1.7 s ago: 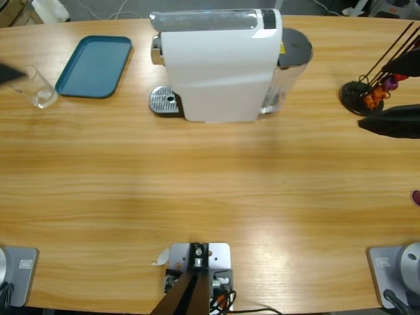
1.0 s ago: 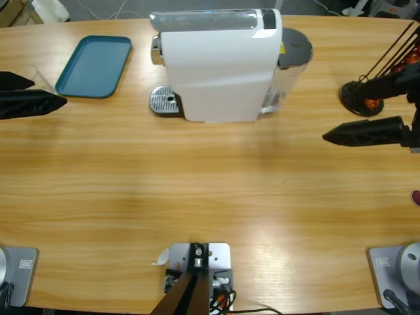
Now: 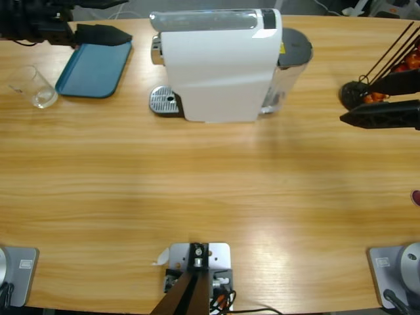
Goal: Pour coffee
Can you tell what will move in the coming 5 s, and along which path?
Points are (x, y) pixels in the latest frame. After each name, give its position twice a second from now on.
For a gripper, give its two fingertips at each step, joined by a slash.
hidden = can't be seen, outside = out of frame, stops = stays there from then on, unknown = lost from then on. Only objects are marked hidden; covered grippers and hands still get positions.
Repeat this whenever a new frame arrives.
silver coffee machine lever lid: (203, 20) (203, 20) (203, 20) (203, 20) (203, 20) (204, 20) (204, 20) (205, 9) (220, 3) (234, 4) (248, 5)
robot's left gripper: (112, 34)/(103, 4) (132, 15)/outside (121, 35)/(110, 6) (117, 13)/outside (132, 25)/(125, 8) (136, 19)/(136, 19) (139, 19)/(139, 19) outside outside outside outside
robot's right gripper: (362, 120)/(384, 91) (365, 115)/(387, 87) (367, 117)/(390, 88) (366, 117)/(389, 90) (366, 118)/(388, 90) (367, 115)/(390, 89) (367, 115)/(390, 88) (367, 115)/(390, 88) (367, 115)/(390, 88) (371, 111)/(396, 86) (386, 109)/(413, 84)

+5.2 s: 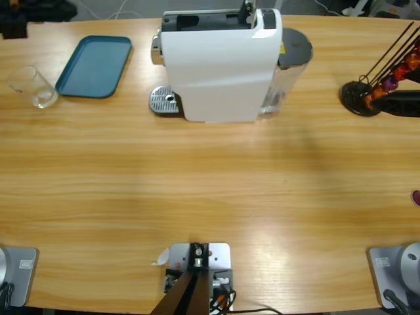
robot's left gripper: (58, 15)/(59, 5) (12, 45)/(36, 59) outside/(19, 80) outside/(15, 74) outside/(14, 73) outside/(13, 72) outside/(13, 72) outside/(13, 73) outside/(14, 75) outside/(15, 75) outside/(16, 75)
robot's right gripper: (394, 106)/outside (408, 82)/outside outside outside outside outside outside outside outside outside outside

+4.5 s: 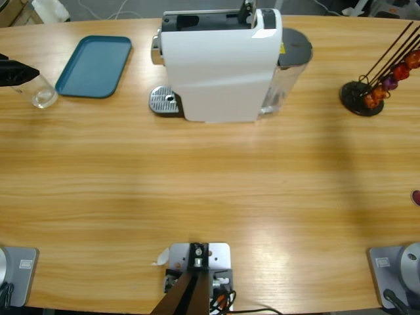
red coffee capsule: hidden hidden hidden (396, 21) (300, 23) (186, 18) (174, 6) (179, 2) (184, 4) (181, 10) (182, 16)
robot's left gripper: outside/(15, 75) outside/(16, 75) outside/(24, 79) (0, 65)/(25, 82) (3, 67)/(26, 85) (2, 68)/(25, 86) (3, 70)/(26, 88) (3, 70)/(26, 88) (2, 70)/(28, 91) (2, 70)/(29, 91) outside/(25, 90)
robot's right gripper: outside outside outside outside outside (207, 5)/(207, 5) outside outside outside (194, 1)/(194, 1) (194, 6)/(194, 6)

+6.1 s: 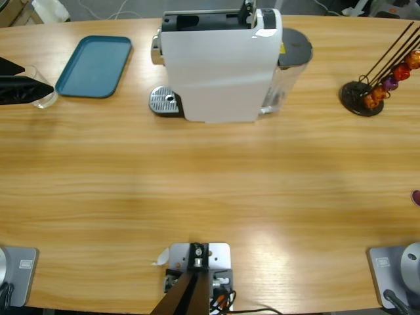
silver coffee machine lever lid: (248, 5) (248, 5) (248, 5) (248, 5) (248, 5) (248, 5) (245, 5) (240, 5) (236, 5) hidden hidden
robot's left gripper: (2, 70)/(26, 93) (4, 72)/(26, 93) (4, 72)/(26, 94) (4, 70)/(26, 92) (8, 71)/(30, 93) (13, 73)/(35, 94) (13, 73)/(35, 94) (14, 73)/(35, 94) (14, 73)/(35, 94) (14, 74)/(35, 96) (13, 77)/(35, 98)

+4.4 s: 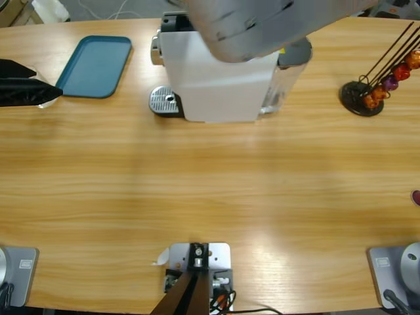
robot's left gripper: (14, 73)/(35, 94) (13, 77)/(35, 98) (13, 79)/(35, 100) (14, 83)/(35, 105) (13, 83)/(35, 105) (12, 86)/(34, 108) outside/(15, 106) outside outside outside outside/(9, 72)
robot's right gripper: outside outside (164, 5)/(164, 5) (160, 10)/(160, 10) (155, 17)/(155, 17) (157, 28)/(157, 28) (147, 39)/outside (237, 23)/outside (301, 120)/(352, 93) (323, 132)/(369, 109) (319, 122)/(362, 104)

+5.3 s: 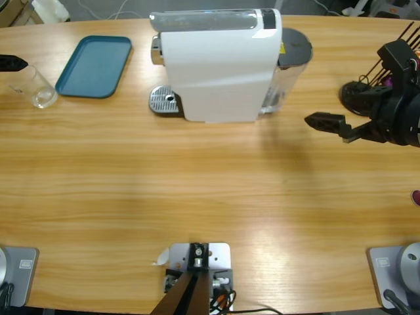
clear glass cup: (33, 87) (33, 87) (33, 87) (33, 87) (32, 86) (31, 85) (48, 70) (94, 70) (134, 77) (149, 80) (156, 84)
robot's left gripper: outside/(15, 65) outside/(22, 62) (0, 78)/(31, 72) (8, 84)/(37, 78) (13, 87)/(41, 81) (19, 82)/(34, 79) (22, 64)/(39, 63) (87, 55)/(100, 60) (123, 64)/(135, 73) (144, 68)/(154, 78) (148, 70)/(166, 88)
robot's right gripper: (317, 124)/(359, 106) (315, 124)/(357, 105) (313, 124)/(354, 106) (312, 125)/(353, 106) (311, 124)/(352, 106) (309, 126)/(350, 107) stops

